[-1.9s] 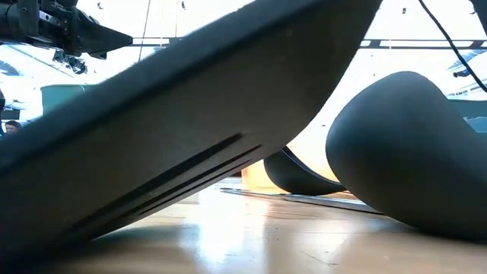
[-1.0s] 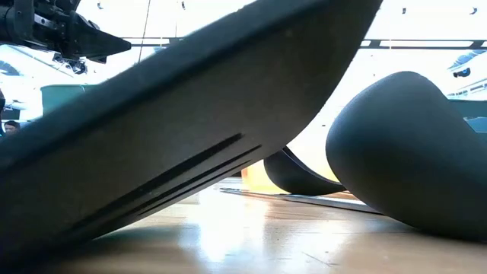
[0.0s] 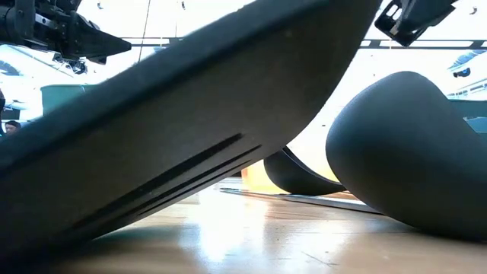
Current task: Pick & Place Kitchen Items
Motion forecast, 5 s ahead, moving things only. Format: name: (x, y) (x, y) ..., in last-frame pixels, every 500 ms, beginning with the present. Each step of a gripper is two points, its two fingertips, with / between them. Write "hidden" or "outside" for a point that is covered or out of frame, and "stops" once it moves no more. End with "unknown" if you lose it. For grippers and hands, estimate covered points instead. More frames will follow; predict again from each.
black ladle: (422, 158) (422, 158) (422, 158) (422, 158) (421, 160) (412, 156) (386, 109) (344, 62) (338, 75) (352, 46) (367, 15)
silver table knife: (304, 200) (304, 200) (304, 200) (304, 200) (303, 200) (296, 198) (284, 197) stops
robot's right gripper: (412, 21)/(404, 30) outside outside outside outside outside outside (432, 65)/(421, 71) (385, 96)/(378, 99) (366, 50)/(360, 52) (386, 8)/(383, 10)

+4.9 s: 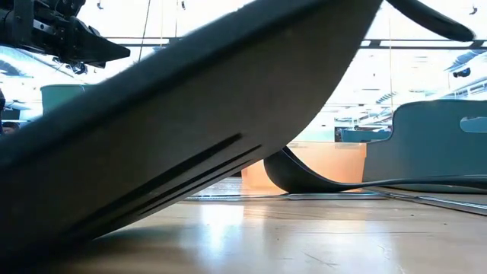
black ladle: (365, 11) (376, 30) (385, 55) (384, 68) (382, 83) (389, 94) (405, 104) (419, 128) (420, 135) hidden hidden
robot's right gripper: outside/(372, 0) (407, 43)/(405, 45) (391, 67)/(389, 66) (398, 75)/(395, 74) (402, 83)/(399, 82) (412, 90)/(408, 89) (434, 102)/(430, 102) (446, 114)/(441, 113) (439, 121)/(434, 121) (435, 122)/(429, 121) (421, 130)/(415, 130)

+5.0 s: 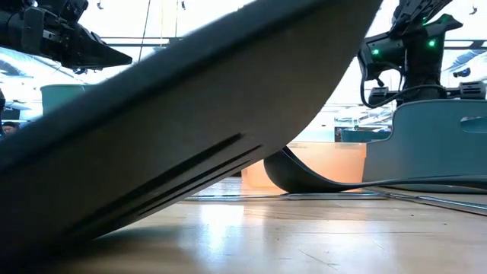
robot's left gripper: (130, 61)/(129, 60) (130, 61)/(129, 60) (130, 61)/(129, 60) (130, 61)/(129, 60) (130, 56)/(130, 56) (131, 55)/(130, 54) (130, 54)/(129, 54) (129, 57)/(128, 57) (136, 36)/(135, 36) (90, 46)/(81, 39) outside
robot's right gripper: (421, 130)/(415, 130) (425, 133)/(416, 133) (422, 123)/(411, 121) (366, 39)/(365, 38) outside (398, 2)/(398, 3) (394, 23)/(393, 23) (381, 54)/(381, 54) stops

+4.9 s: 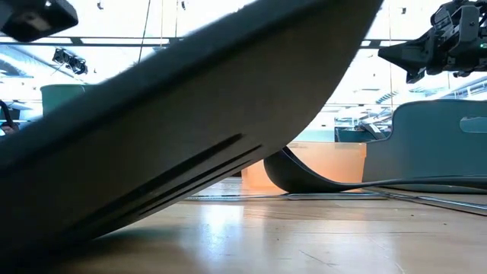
black slotted spatula: (179, 129) (179, 129) (179, 129) (157, 113) hidden (40, 8) (50, 15) (67, 27) (105, 14) (156, 42) (148, 88)
robot's left gripper: outside outside outside outside outside outside outside (103, 6)/(99, 2) (126, 0)/(126, 5) (134, 38)/(132, 44) (123, 68)/(118, 73)

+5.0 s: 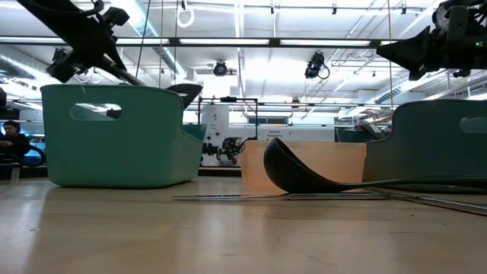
green plastic basket: (122, 137) (122, 137) (119, 137) (109, 135) (109, 135) (109, 135) (109, 135) (113, 136) (119, 137) (124, 138) (133, 139)
robot's left gripper: (123, 68)/(118, 73) (126, 80)/(121, 84) (125, 111)/(119, 115) (139, 93)/(129, 103) (156, 32)/(151, 35) (123, 75)/(105, 68) (121, 78)/(94, 64) (131, 87)/(110, 80) (121, 113)/(101, 108) (130, 116)/(129, 116) (150, 124)/(149, 124)

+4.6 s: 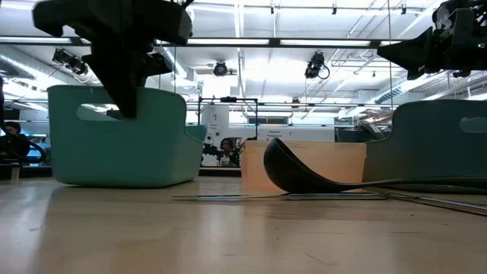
green plastic basket: (126, 138) (135, 140) (144, 142) (154, 144) stops
robot's left gripper: (135, 117)/(133, 117) (152, 125)/(152, 125) (163, 126)/(163, 126) (163, 117)/(158, 116) (171, 8)/(166, 2) (133, 21)/(133, 21) (127, 57)/(127, 57) (129, 48)/(129, 48) stops
robot's right gripper: (377, 51)/(377, 51) (377, 52)/(377, 52) (377, 52)/(377, 52) (377, 51)/(377, 52) (377, 52)/(377, 53) (376, 51)/(376, 51) (376, 50)/(376, 50) (376, 51)/(376, 52) (376, 51)/(376, 51) (374, 41)/(373, 41) (327, 38)/(326, 38)

